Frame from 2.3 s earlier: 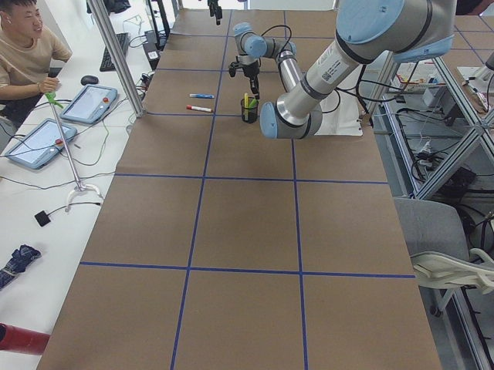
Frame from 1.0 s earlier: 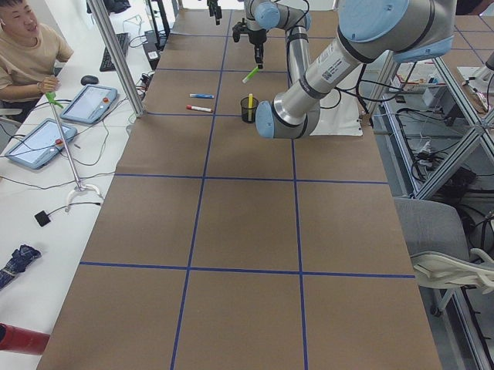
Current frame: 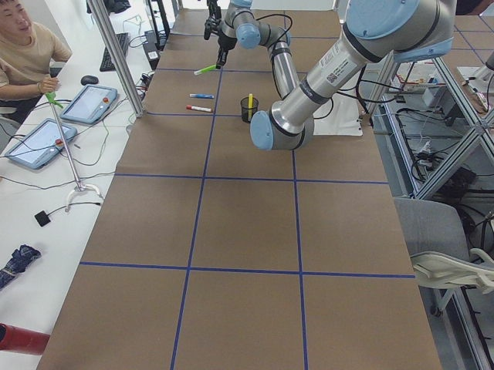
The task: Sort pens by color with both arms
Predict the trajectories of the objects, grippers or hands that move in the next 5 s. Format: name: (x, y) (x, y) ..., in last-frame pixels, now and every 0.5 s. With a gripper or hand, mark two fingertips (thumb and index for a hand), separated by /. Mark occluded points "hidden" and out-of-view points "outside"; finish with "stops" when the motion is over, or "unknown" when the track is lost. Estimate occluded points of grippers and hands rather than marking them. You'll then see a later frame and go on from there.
green marker pen: (206, 69) (199, 85) (192, 100) (187, 113) (188, 117) (190, 120) stops
robot's left gripper: (218, 69)/(218, 66) (197, 85)/(198, 83) (195, 103)/(196, 101) (197, 116)/(198, 114) (195, 122)/(199, 116) (195, 112)/(200, 103) (200, 105)/(207, 94) (209, 108)/(219, 97) (203, 132)/(216, 121) stops
robot's right gripper: (218, 26)/(212, 18) (217, 26)/(212, 18) (217, 26)/(212, 18) (217, 26)/(212, 18) (217, 26)/(212, 18) (216, 26)/(211, 18) (217, 31)/(213, 23) (222, 45)/(220, 37) (238, 63)/(235, 56) (255, 81)/(250, 75) (256, 98)/(252, 90)

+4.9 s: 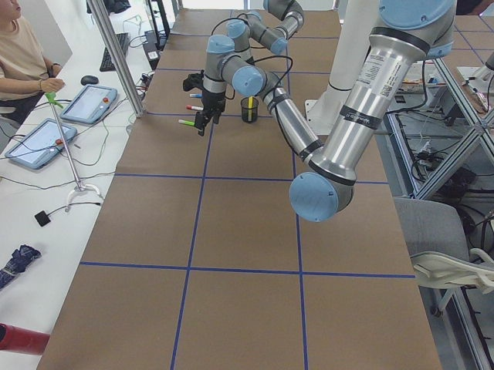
human hand on the left: (60, 79)/(64, 84) (58, 72)/(62, 77) (55, 61)/(60, 67) (52, 53)/(58, 60) (51, 52)/(57, 59) (50, 50)/(56, 58) (49, 51)/(55, 59) (48, 52)/(54, 60) (48, 52)/(53, 60) (48, 52)/(53, 59) (37, 42)/(40, 46)
human hand on the right: (56, 74)/(62, 72) (56, 74)/(61, 72) (55, 73)/(60, 72) (53, 73)/(59, 74) (51, 77)/(55, 79) (48, 81)/(52, 84) (47, 83)/(50, 86) (45, 84)/(49, 87) (45, 85)/(49, 88) (45, 85)/(49, 88) (47, 81)/(52, 84)
robot's left gripper: (201, 135)/(215, 124) (201, 135)/(215, 124) (201, 135)/(215, 124) (201, 134)/(215, 123) (201, 134)/(215, 123) (201, 134)/(215, 123) (201, 134)/(215, 123) (201, 134)/(215, 123) (201, 134)/(214, 123) (191, 139)/(205, 127) (175, 150)/(192, 137)
robot's right gripper: (257, 96)/(252, 89) (254, 100)/(250, 94) (255, 100)/(251, 95) (254, 99)/(252, 97) (254, 99)/(253, 97) (254, 95)/(253, 94) (251, 78)/(250, 77) (238, 69)/(237, 68) (219, 79)/(220, 77) (201, 97)/(202, 95) (194, 115)/(195, 113)

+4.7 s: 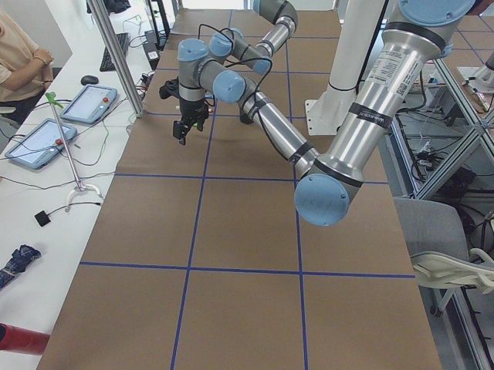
human hand on the left: (48, 52)/(53, 59) (31, 36)/(34, 39) (14, 21)/(14, 18) (2, 11)/(1, 4) (5, 13)/(2, 6) (6, 15)/(3, 6) (7, 16)/(4, 7) (7, 17)/(4, 10) (7, 18)/(5, 11) (10, 20)/(10, 14) (23, 25)/(29, 23)
human hand on the right: (45, 85)/(49, 88) (49, 79)/(53, 82) (53, 74)/(58, 76) (56, 70)/(61, 71) stops
robot's left gripper: (183, 144)/(200, 131) (174, 151)/(191, 137) (173, 151)/(191, 138) (174, 151)/(191, 138) (175, 151)/(192, 137) (173, 164)/(190, 148) (174, 187)/(189, 168) (170, 217)/(181, 194) (185, 237)/(193, 211) (206, 261)/(212, 234) (206, 259)/(212, 232)
robot's right gripper: (198, 105)/(199, 102) (193, 117)/(194, 115) (191, 118)/(192, 115) (189, 120)/(193, 112) (185, 116)/(191, 103) (179, 86)/(183, 74) (182, 49)/(182, 39) (196, 20)/(193, 12) (217, 8)/(214, 1) (240, 6)/outside (249, 8)/(247, 1)

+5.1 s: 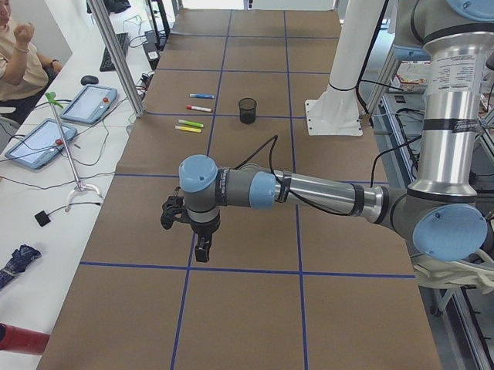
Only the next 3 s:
human hand on the left: (25, 26)/(32, 24) (29, 39)/(38, 36) (34, 55)/(43, 53) (40, 72)/(47, 73) (45, 86)/(51, 90) stops

